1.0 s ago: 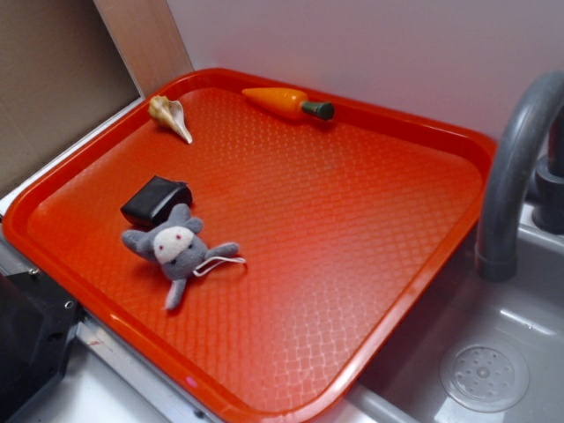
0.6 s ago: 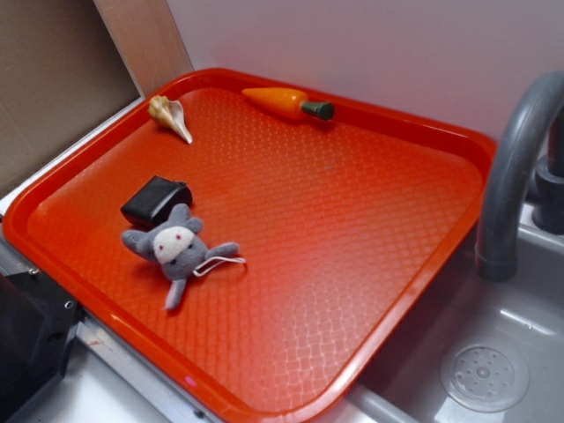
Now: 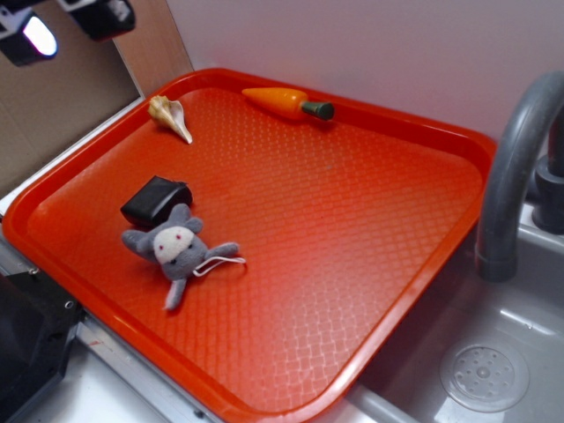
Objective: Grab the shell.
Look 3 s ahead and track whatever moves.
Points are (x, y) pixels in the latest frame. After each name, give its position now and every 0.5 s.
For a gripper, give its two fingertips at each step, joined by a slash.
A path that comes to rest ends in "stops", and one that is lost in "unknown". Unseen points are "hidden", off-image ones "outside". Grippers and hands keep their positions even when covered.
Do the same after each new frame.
tan and white seashell: (170, 116) (170, 116) (170, 116) (175, 113) (183, 108) (182, 101) (154, 74)
robot's right gripper: (50, 46)/(111, 24) (97, 82)/(149, 50) (120, 106)/(157, 69) (150, 119)/(186, 86) (168, 122)/(202, 93) (171, 119)/(202, 94) (139, 83)/(184, 66)

